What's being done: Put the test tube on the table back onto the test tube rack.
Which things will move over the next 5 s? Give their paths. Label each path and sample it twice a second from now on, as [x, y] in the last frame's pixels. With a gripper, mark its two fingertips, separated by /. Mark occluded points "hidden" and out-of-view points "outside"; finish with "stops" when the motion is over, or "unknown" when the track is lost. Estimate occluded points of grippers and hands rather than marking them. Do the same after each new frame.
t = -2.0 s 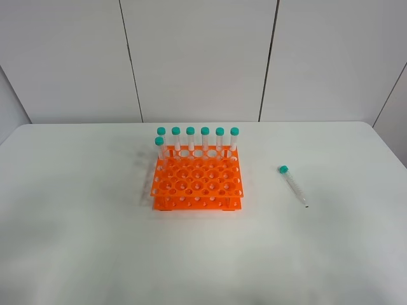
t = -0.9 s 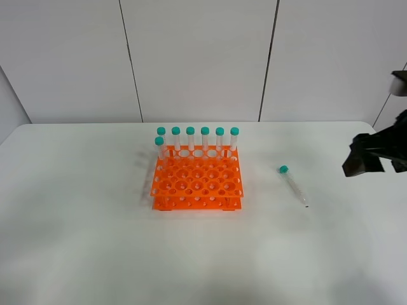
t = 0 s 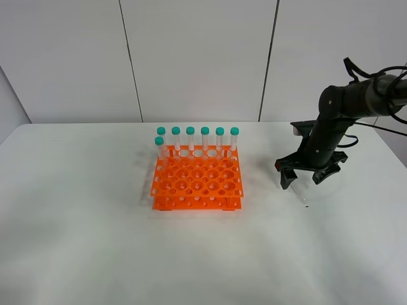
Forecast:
clear test tube with teal cap: [294, 186] [294, 186] [294, 186] [294, 186] [301, 184] [324, 178] [291, 173] [229, 169] [211, 165] stops
right gripper: [284, 188]/[317, 183] [282, 193]/[314, 188] [282, 195]/[313, 190] [286, 195]/[310, 191] [300, 193]/[307, 191] [323, 189]/[330, 187] [292, 187]/[297, 183] [230, 184]/[235, 180] [212, 181]/[217, 177] stops

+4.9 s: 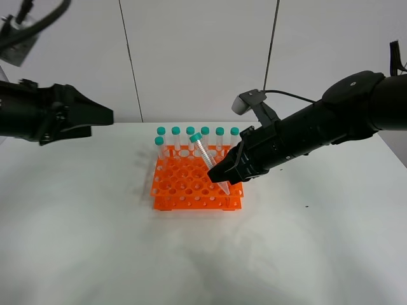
left gripper: [112, 118]/[90, 132] [179, 119]/[161, 135] [211, 136]/[191, 150] [211, 139]/[193, 152] [209, 140]/[194, 151] [206, 142]/[196, 149] stops
right gripper: [212, 180]/[217, 175] [212, 180]/[217, 175] [212, 181]/[217, 177] [213, 186]/[218, 181] [214, 185]/[219, 181] [213, 186]/[218, 181] [205, 187]/[223, 177] [228, 168]/[245, 156] [284, 161]/[314, 153] [330, 168]/[371, 164] [351, 193]/[386, 190]

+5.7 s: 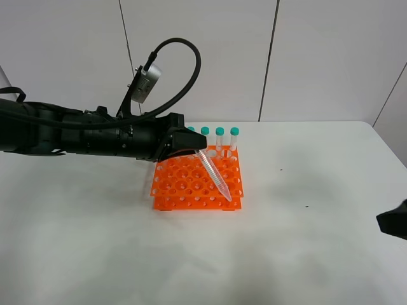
clear test tube with teal cap: [212, 171] [212, 170] [211, 169] [189, 132] [152, 111] [159, 116] [185, 128] [175, 133] [175, 141] [175, 148] [176, 154]
left gripper: [205, 142]/[196, 149] [205, 141]/[196, 148] [204, 139]/[195, 146] [180, 100]/[170, 108] [150, 90]/[144, 86] [164, 112]/[161, 92] [194, 123]/[188, 107] [184, 125]/[175, 113] [186, 136]/[178, 123] [188, 147]/[180, 134] [190, 156]/[182, 142]

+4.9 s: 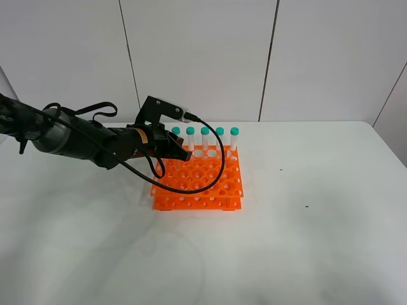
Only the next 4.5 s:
left gripper: [189, 156]/[182, 142] [190, 156]/[182, 141] [191, 156]/[186, 142] [186, 120]/[183, 106] [161, 114]/[165, 102] [109, 129]/[127, 125] [59, 150]/[89, 152] [33, 170]/[65, 169] [0, 232]/[13, 228] outside

